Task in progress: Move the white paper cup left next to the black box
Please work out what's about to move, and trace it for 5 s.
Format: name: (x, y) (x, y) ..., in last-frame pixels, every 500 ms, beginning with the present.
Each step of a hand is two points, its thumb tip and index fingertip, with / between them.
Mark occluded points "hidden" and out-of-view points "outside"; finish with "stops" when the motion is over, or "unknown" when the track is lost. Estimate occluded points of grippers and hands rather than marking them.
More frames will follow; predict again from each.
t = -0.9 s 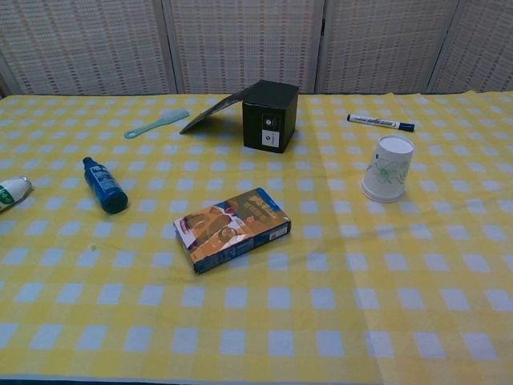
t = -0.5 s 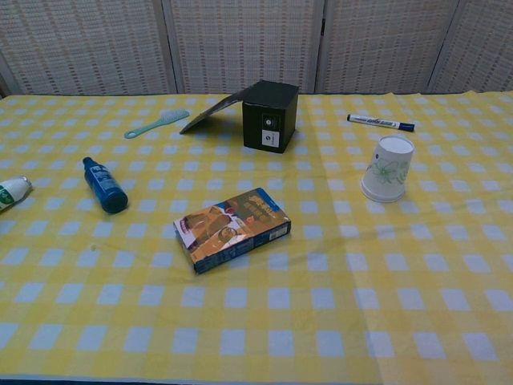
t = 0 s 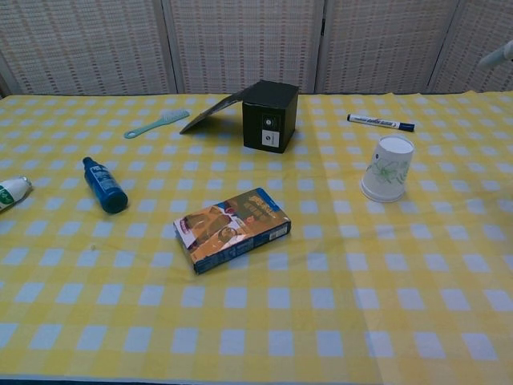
white paper cup with green flowers: (388, 168) (388, 168) (388, 168) (388, 168) (388, 165) (391, 152) (385, 124) (343, 109) (309, 166) (311, 176) (311, 176)
five-fingered robot hand: (511, 115)/(479, 67) (410, 128)/(378, 81) (404, 153)/(375, 114) (400, 159)/(375, 130) (402, 158)/(381, 133) (403, 144)/(385, 121) (396, 115)/(381, 92) (354, 97)/(338, 74) (310, 159)/(300, 138) (312, 163)/(289, 111) (386, 111)/(344, 30)

